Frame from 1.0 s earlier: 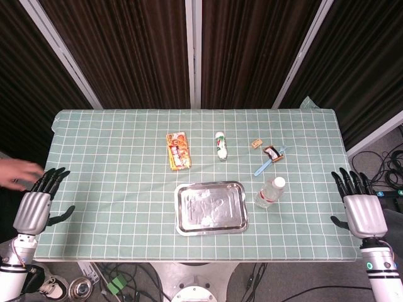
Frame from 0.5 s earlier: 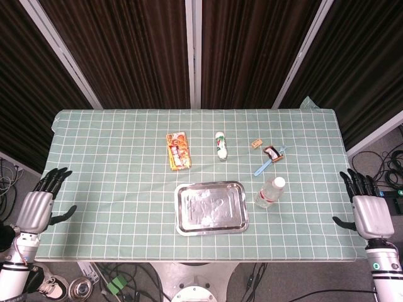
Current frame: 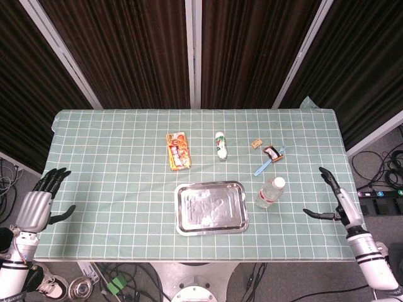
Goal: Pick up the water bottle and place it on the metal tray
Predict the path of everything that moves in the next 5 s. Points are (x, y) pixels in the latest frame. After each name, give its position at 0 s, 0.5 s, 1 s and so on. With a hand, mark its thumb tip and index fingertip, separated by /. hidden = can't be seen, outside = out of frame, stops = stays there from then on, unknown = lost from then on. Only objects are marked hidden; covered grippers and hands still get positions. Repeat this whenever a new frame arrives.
clear water bottle: (269, 193) (267, 191) (268, 191) (264, 169) (281, 161) (270, 173) (240, 179) (240, 178) (239, 186) (240, 193) (223, 200)
left robot hand: (75, 206)/(71, 171) (74, 205)/(69, 171) (73, 205)/(69, 171) (77, 205)/(74, 171) (77, 204)/(73, 170) (78, 204)/(75, 170) (78, 206)/(74, 172) (78, 207)/(73, 173) (74, 206)/(69, 172) (70, 207)/(64, 173) (68, 207)/(61, 173)
right robot hand: (303, 210)/(320, 167) (270, 207)/(276, 169) (256, 196)/(258, 184) (250, 175)/(253, 162) (266, 165)/(269, 155) (257, 177)/(259, 167) (228, 184)/(230, 173) (228, 184)/(229, 173) (227, 191)/(229, 181) (228, 197)/(230, 186) (212, 208)/(211, 192)
human hand: outside outside outside outside outside (8, 179)/(8, 185) outside outside outside (9, 167)/(11, 176) outside

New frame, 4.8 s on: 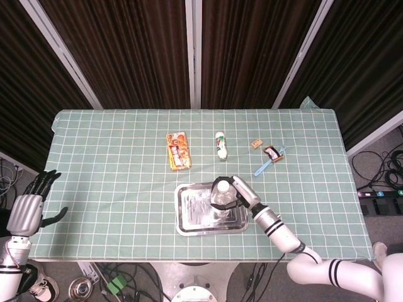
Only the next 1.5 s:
right robot hand: (211, 204)/(212, 191) (214, 213)/(210, 193) (224, 218)/(217, 174) (281, 213)/(273, 167)

